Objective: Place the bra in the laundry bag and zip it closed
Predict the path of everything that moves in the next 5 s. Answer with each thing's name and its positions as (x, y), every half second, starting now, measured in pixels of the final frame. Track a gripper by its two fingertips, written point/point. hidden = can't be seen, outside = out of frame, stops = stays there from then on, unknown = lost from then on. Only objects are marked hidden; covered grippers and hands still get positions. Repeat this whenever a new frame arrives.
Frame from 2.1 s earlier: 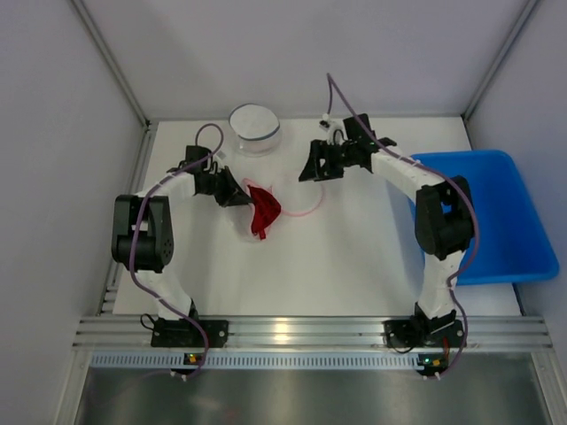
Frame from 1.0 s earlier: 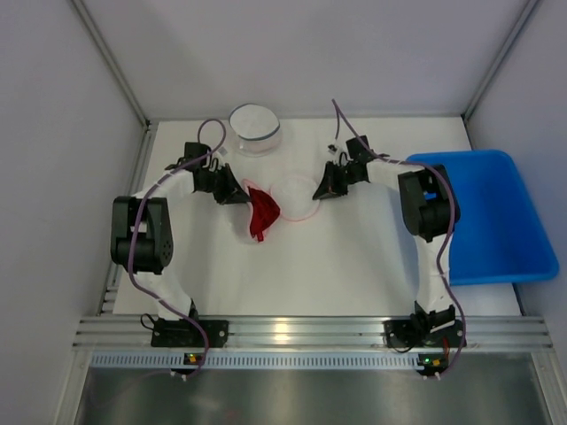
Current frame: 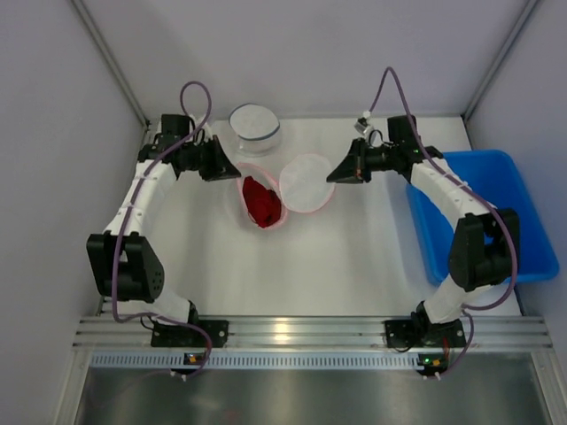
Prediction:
red bra: (261, 202) (264, 216) (265, 215) (263, 214) (262, 215) (262, 213) (267, 216) (275, 207) (273, 212) (264, 218) (263, 218)
pink-trimmed mesh laundry bag: (285, 190) (285, 204) (288, 199) (285, 199) (285, 199) (284, 197) (288, 197) (293, 189) (290, 196) (272, 203) (269, 200)
robot's left gripper: (240, 175)/(240, 175) (238, 201)/(238, 201) (240, 194)/(241, 193) (248, 173)/(251, 172) (275, 206)/(275, 206) (268, 210)/(268, 210) (270, 184)/(282, 187) (297, 163)/(315, 175) (320, 183)/(329, 190) (294, 184)/(294, 184) (276, 173)/(276, 173)
robot's right gripper: (328, 179)/(328, 179) (332, 195)/(332, 195) (333, 185)/(333, 185) (333, 187)/(333, 187) (333, 187)/(333, 187) (332, 174)/(332, 175) (333, 172)/(333, 172) (333, 168)/(333, 168) (331, 171)/(331, 171) (337, 156)/(344, 171) (319, 177)/(325, 188)

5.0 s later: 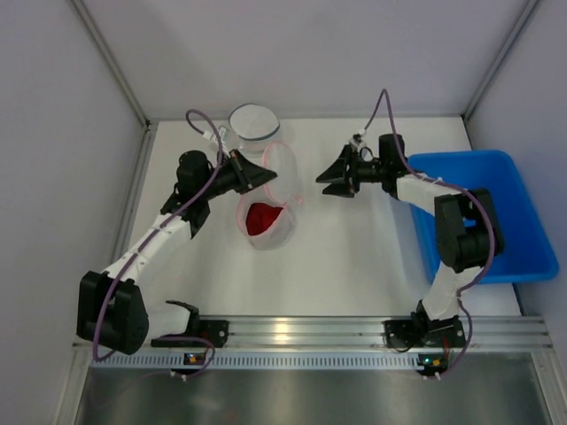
pink-trimmed mesh laundry bag: (269, 199) (266, 203) (264, 206) (268, 209) (271, 212) (274, 213) (276, 210) (277, 208) (273, 202) stops
robot's left gripper: (276, 173)/(276, 173) (263, 176)/(263, 176) (259, 185)/(259, 185) (255, 199)/(255, 199) (238, 195)/(244, 191) (238, 224)/(245, 221) (252, 201)/(252, 201) (241, 173)/(250, 172) (262, 213)/(270, 218) (268, 216)/(279, 219) (261, 203)/(273, 203)
robot's right gripper: (316, 180)/(322, 190) (299, 186)/(299, 200) (285, 195)/(285, 208) (283, 198)/(283, 200) (290, 201)/(290, 202) (294, 200)/(294, 200) (295, 201)/(295, 201) (294, 196)/(294, 196) (288, 188)/(288, 189) (279, 182)/(278, 182) (279, 184)/(279, 185)

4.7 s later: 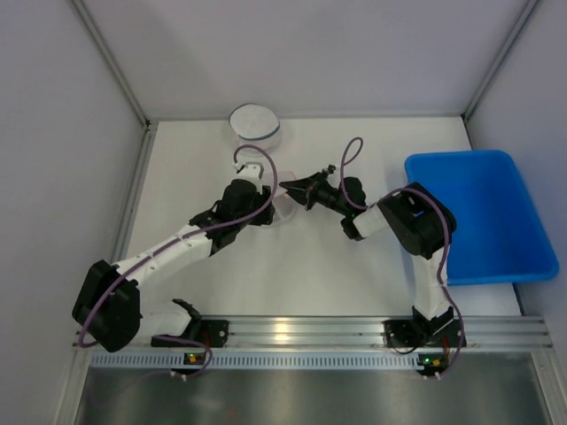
pink-trimmed mesh laundry bag: (270, 198) (270, 198) (269, 202) (267, 206) (265, 206) (261, 206) (267, 214) (270, 216) (271, 214) (271, 211) (270, 205)
robot's left gripper: (261, 208)/(274, 210) (263, 204)/(271, 203) (268, 204)/(268, 204) (264, 214)/(264, 214) (263, 215)/(263, 215) (261, 225)/(261, 225) (273, 223)/(273, 223) (270, 222)/(270, 222) (270, 214)/(270, 214) (274, 224)/(274, 224) (259, 225)/(269, 227)
robot's right gripper: (280, 184)/(280, 184) (280, 184)/(280, 184) (279, 185)/(279, 185) (277, 193)/(277, 193) (273, 188)/(273, 189) (283, 171)/(286, 181) (296, 178)/(301, 191) (289, 209)/(299, 224) (285, 210)/(298, 229) (272, 197)/(275, 203) (273, 191)/(273, 191)

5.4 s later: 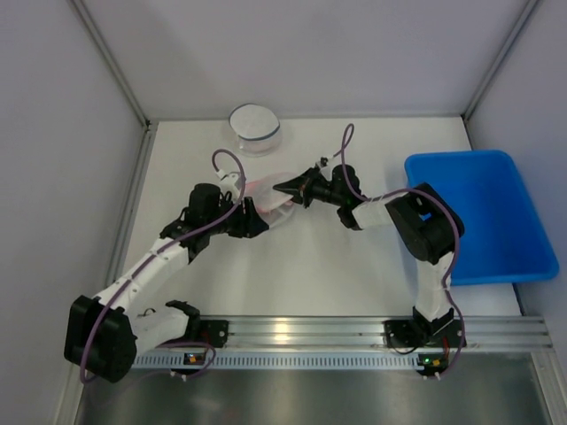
pink-trimmed mesh laundry bag: (269, 201) (268, 203) (267, 204) (263, 211) (266, 211) (271, 210) (271, 212) (267, 218) (265, 222) stops
robot's left gripper: (257, 225)/(268, 226) (261, 216)/(273, 218) (265, 216)/(265, 216) (262, 218)/(262, 218) (263, 225)/(263, 225) (252, 215)/(255, 234) (278, 222)/(268, 231) (272, 227)/(263, 233) (270, 226)/(262, 232) (270, 227)/(262, 233) (267, 230)/(258, 236)
robot's right gripper: (274, 187)/(274, 188) (269, 192)/(269, 193) (269, 191)/(269, 191) (270, 195)/(270, 195) (270, 198)/(270, 198) (284, 189)/(284, 190) (275, 195)/(275, 195) (268, 206)/(268, 207) (266, 206)/(267, 206) (264, 208)/(265, 209) (258, 208)/(258, 208)

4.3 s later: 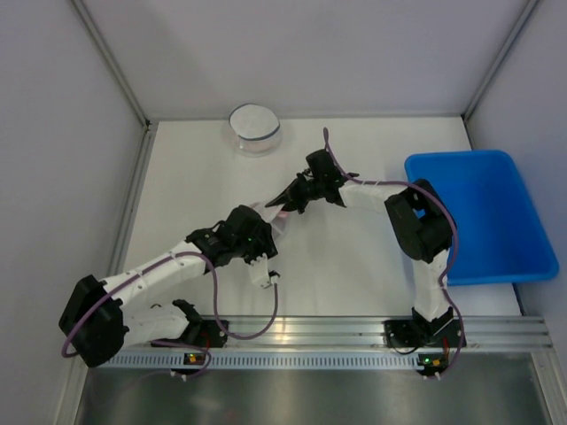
pink-trimmed mesh laundry bag: (265, 222) (262, 223) (260, 224) (258, 226) (256, 228) (254, 229) (250, 231) (252, 231) (256, 230) stops
robot's left gripper: (270, 227)/(262, 232) (269, 229)/(261, 234) (264, 228)/(255, 234) (263, 231)/(254, 237) (257, 232)/(256, 233) (256, 234)/(256, 234) (260, 229)/(260, 229) (271, 238)/(271, 238) (277, 234)/(277, 234) (279, 235)/(279, 235) (280, 231)/(280, 231)
robot's right gripper: (267, 208)/(267, 209) (258, 207)/(258, 207) (257, 206)/(257, 207) (253, 210)/(254, 210) (253, 211)/(253, 212) (255, 211)/(255, 211) (249, 199)/(249, 199) (276, 180)/(284, 197) (292, 195)/(301, 210) (268, 215)/(270, 219) (268, 210)/(268, 211)

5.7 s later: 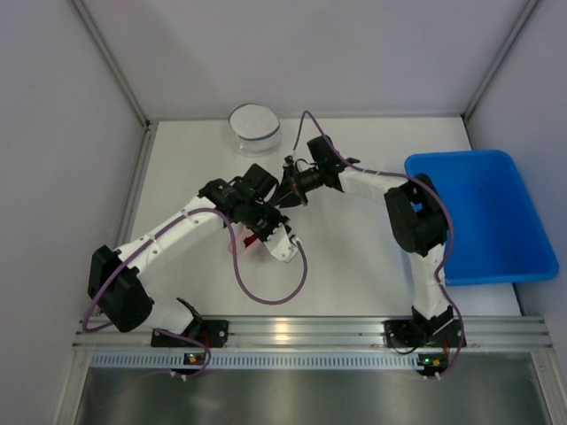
red bra: (255, 234) (264, 221) (268, 213) hidden hidden hidden hidden hidden (267, 244) hidden hidden
pink-trimmed mesh laundry bag: (260, 224) (270, 213) (274, 205) (271, 214) (268, 222) (265, 226) (261, 229) (265, 231) (269, 232) (282, 216) (296, 198)
robot's left gripper: (281, 228)/(280, 230) (273, 209)/(272, 220) (273, 196)/(274, 209) (267, 196)/(267, 196) (265, 202)/(265, 202) (251, 214)/(251, 214) (248, 217)/(248, 217) (252, 229)/(252, 229) (260, 236)/(260, 236) (255, 211)/(263, 225) (290, 232)/(296, 242)
robot's right gripper: (269, 206)/(269, 207) (291, 189)/(292, 190) (290, 188)/(290, 188) (287, 186)/(289, 196) (295, 186)/(304, 205) (295, 204)/(308, 228) (273, 206)/(281, 222) (265, 198)/(271, 213) (264, 203)/(267, 209) (293, 184)/(293, 185) (317, 171)/(317, 172)

